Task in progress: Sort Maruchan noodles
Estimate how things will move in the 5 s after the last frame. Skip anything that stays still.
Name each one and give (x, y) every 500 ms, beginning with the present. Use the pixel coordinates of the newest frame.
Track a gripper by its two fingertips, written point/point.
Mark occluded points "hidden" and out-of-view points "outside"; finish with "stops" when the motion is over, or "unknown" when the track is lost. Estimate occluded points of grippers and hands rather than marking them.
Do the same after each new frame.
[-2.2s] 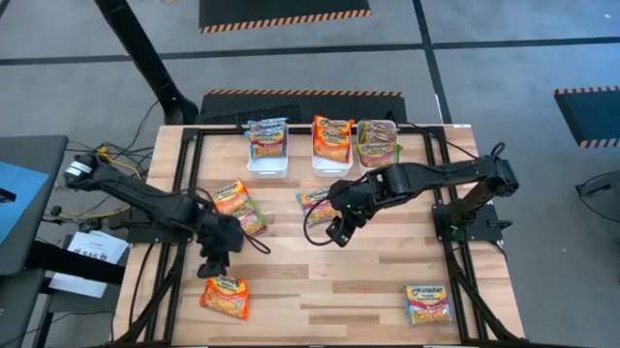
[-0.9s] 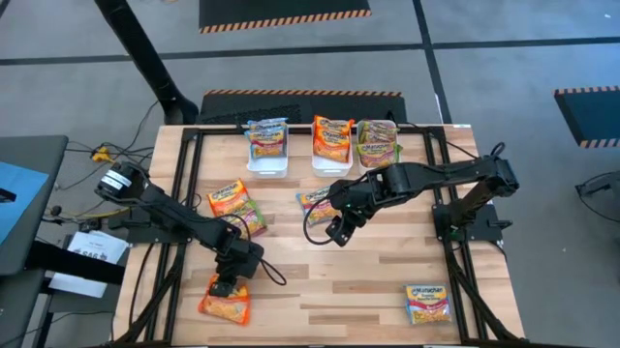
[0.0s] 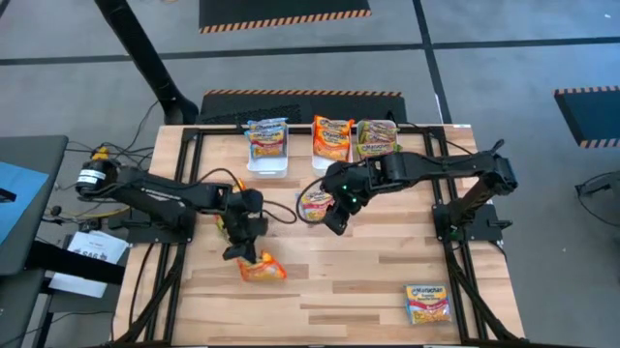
orange noodle packet: (262, 267) (278, 239) (292, 212) (292, 203) (295, 196) (302, 190) (309, 185) (319, 162) (331, 129) (328, 138) (329, 140)
robot's left gripper: (257, 262)/(257, 262) (273, 235)/(273, 235) (287, 208)/(287, 208) (293, 196)/(293, 196) (293, 192)/(293, 192) (295, 185)/(295, 185) (294, 175)/(294, 178) (290, 140)/(290, 143) stops
robot's right gripper: (323, 222)/(327, 215) (322, 210)/(324, 202) (312, 185)/(313, 173) (309, 186)/(309, 176) (304, 197)/(305, 188) (301, 191)/(301, 191) (308, 187)/(308, 187) (328, 154)/(328, 154) (346, 111)/(346, 110) (337, 137)/(337, 136) (337, 143)/(338, 143)

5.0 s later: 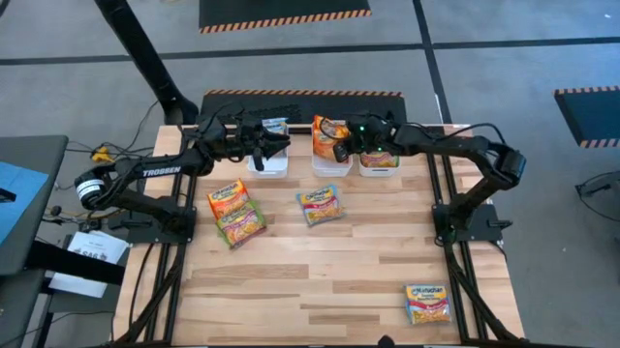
orange noodle packet: (329, 140) (330, 144) (329, 154) (330, 154) (329, 153) (329, 154) (329, 148) (331, 152) stops
robot's left gripper: (289, 137)/(290, 141) (289, 138)/(290, 142) (289, 138)/(290, 142) (290, 139)/(290, 143) (290, 140)/(290, 143) (290, 140)/(290, 143) (290, 141)/(290, 145) (290, 141)/(290, 145) (290, 145)/(290, 148) (285, 148)/(284, 152) (283, 163)/(282, 167)
robot's right gripper: (337, 143)/(338, 143) (337, 144)/(337, 144) (327, 154)/(333, 151) (336, 152)/(344, 149) (326, 162)/(334, 157) (322, 167)/(330, 162) (329, 153)/(337, 150) (323, 157)/(330, 153) (331, 138)/(337, 133) (350, 161)/(355, 155) (371, 198)/(378, 191)

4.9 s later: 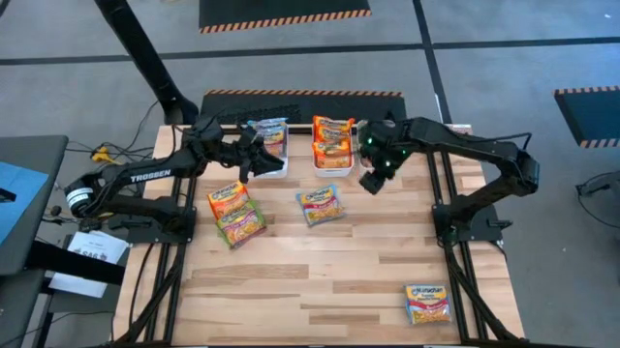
blue noodle packet: (427, 304) (427, 304) (427, 304) (427, 304) (427, 304) (428, 304) (430, 307) (414, 312) (376, 297) (345, 252) (332, 216)
robot's left gripper: (284, 162)/(282, 165) (283, 167)/(281, 170) (282, 169)/(281, 172) (282, 171)/(280, 174) (282, 172)/(280, 175) (282, 172)/(280, 175) (281, 174)/(280, 176) (281, 174)/(280, 177) (280, 178)/(279, 181) (283, 172)/(284, 175) (286, 175)/(288, 179)
robot's right gripper: (363, 189)/(369, 183) (389, 233)/(400, 222) (400, 263)/(414, 254) (402, 279)/(417, 270) (399, 284)/(412, 275) (401, 295)/(413, 285) (405, 298)/(415, 290) (405, 297)/(406, 297) (369, 277)/(369, 277) (339, 238)/(340, 238) (331, 189)/(331, 189)

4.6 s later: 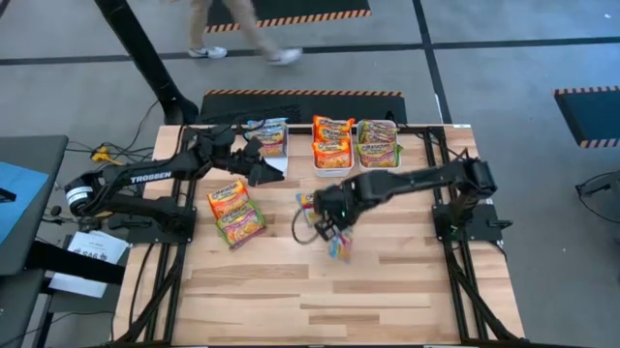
blue noodle packet: (339, 242) (331, 209) (322, 176) (318, 162) (312, 178) (308, 199) (310, 204) (312, 205) (310, 207) (304, 209) (293, 213)
robot's left gripper: (283, 174)/(284, 177) (286, 175)/(289, 179) (286, 175)/(289, 179) (284, 162)/(289, 167) (287, 172)/(293, 179) (288, 194)/(292, 202) (285, 190)/(288, 197) (279, 186)/(283, 193) (278, 186)/(283, 193) (277, 189)/(281, 195) (261, 199)/(266, 206)
robot's right gripper: (337, 227)/(337, 227) (330, 181)/(331, 181) (323, 155)/(324, 155) (318, 144)/(318, 144) (315, 157)/(315, 157) (306, 183)/(306, 183) (306, 187)/(306, 187) (309, 188)/(309, 187) (305, 193)/(307, 192) (297, 197)/(300, 193) (297, 194)/(303, 188)

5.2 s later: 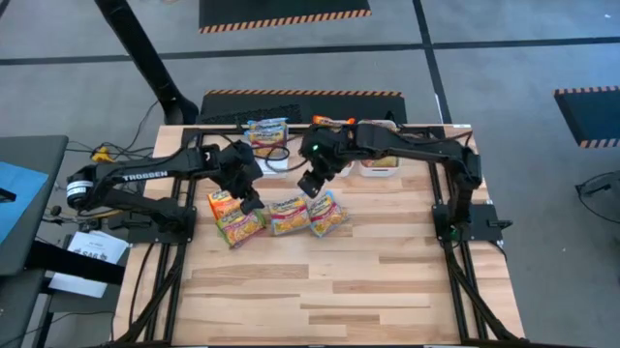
blue noodle packet: (289, 215) (289, 215) (291, 217) (295, 218) (291, 212) (289, 203) (290, 200) stops
robot's left gripper: (260, 198)/(264, 206) (277, 198)/(281, 207) (280, 204)/(285, 212) (282, 210)/(285, 213) (285, 208)/(285, 208) (285, 190)/(285, 190) (281, 189)/(281, 190) (268, 189)/(273, 194) (270, 193)/(275, 196) (268, 198)/(274, 199) (274, 196)/(274, 196)
robot's right gripper: (302, 186)/(307, 180) (312, 167)/(315, 160) (319, 165)/(323, 158) (320, 162)/(323, 154) (321, 158)/(324, 151) stops

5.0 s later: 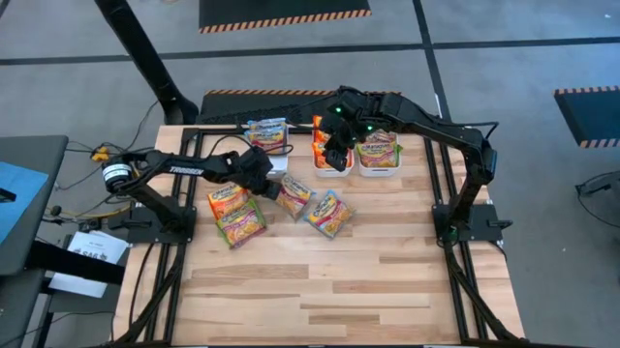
robot's left gripper: (274, 196)/(274, 196) (286, 193)/(286, 193) (278, 183)/(278, 183) stops
robot's right gripper: (322, 155)/(325, 147) (322, 155)/(325, 147) (320, 153)/(323, 146) (317, 154)/(318, 147) (309, 163)/(309, 156) (303, 167)/(303, 161) (300, 173)/(299, 161) (299, 180)/(298, 169) (291, 177)/(291, 166) (292, 179)/(291, 168) (295, 189)/(295, 180)

